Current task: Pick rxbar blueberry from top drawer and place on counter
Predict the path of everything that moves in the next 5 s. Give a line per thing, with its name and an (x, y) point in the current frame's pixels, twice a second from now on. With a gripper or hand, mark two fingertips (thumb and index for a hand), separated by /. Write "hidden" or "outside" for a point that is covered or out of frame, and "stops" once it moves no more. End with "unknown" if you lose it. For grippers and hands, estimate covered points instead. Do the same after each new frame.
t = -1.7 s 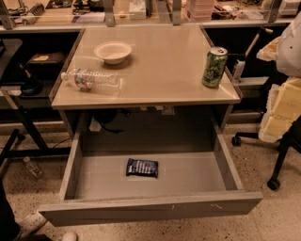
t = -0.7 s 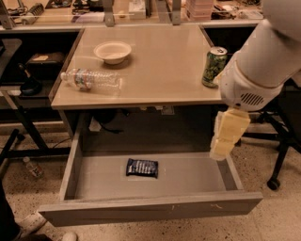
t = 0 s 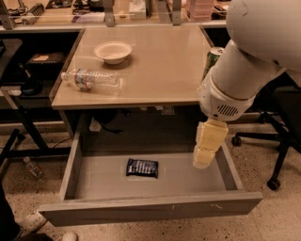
robot gripper with yellow fingers: (200, 166)/(198, 149) (165, 167)/(164, 150) (146, 171)/(147, 154) (136, 176)/(137, 158) (126, 181)/(128, 162) (127, 182)/(129, 164) (132, 186)/(135, 166) (137, 190)/(139, 169) (138, 192)/(140, 171) (138, 194)/(140, 172) (138, 196)/(141, 174)
human hand: outside outside outside outside outside (2, 166)/(13, 159) (5, 170)/(21, 161) (8, 173)/(26, 165) (9, 175)/(28, 167) (10, 177)/(29, 169) (10, 178)/(30, 171)

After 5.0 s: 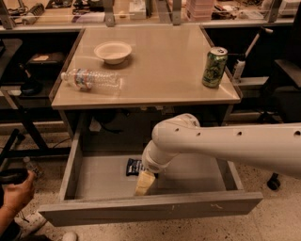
dark blue rxbar blueberry bar: (142, 168) (142, 168) (142, 170) (141, 172) (140, 174) (142, 175) (143, 171) (148, 154) (152, 140) (159, 121) (165, 101)
robot gripper with yellow fingers: (138, 196)/(141, 174) (138, 195)/(140, 175) (138, 192)/(140, 174) (138, 187)/(140, 172) (138, 182)/(140, 169) (140, 182)/(142, 170) (141, 179)/(143, 167) (145, 162)/(147, 150) (149, 149)/(150, 137) (156, 130)/(158, 118) (161, 110)/(163, 97)
human hand: (10, 178)/(30, 171) (5, 175)/(20, 170) outside outside outside outside outside outside outside outside outside

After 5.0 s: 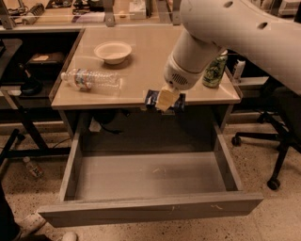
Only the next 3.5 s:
dark blue rxbar blueberry bar: (165, 101) (163, 88) (162, 81) (160, 80) (159, 82) stops
robot gripper with yellow fingers: (161, 110)/(163, 97) (159, 96)/(161, 84) (158, 88)/(160, 77) (157, 86)/(159, 75) (155, 88)/(157, 78) stops

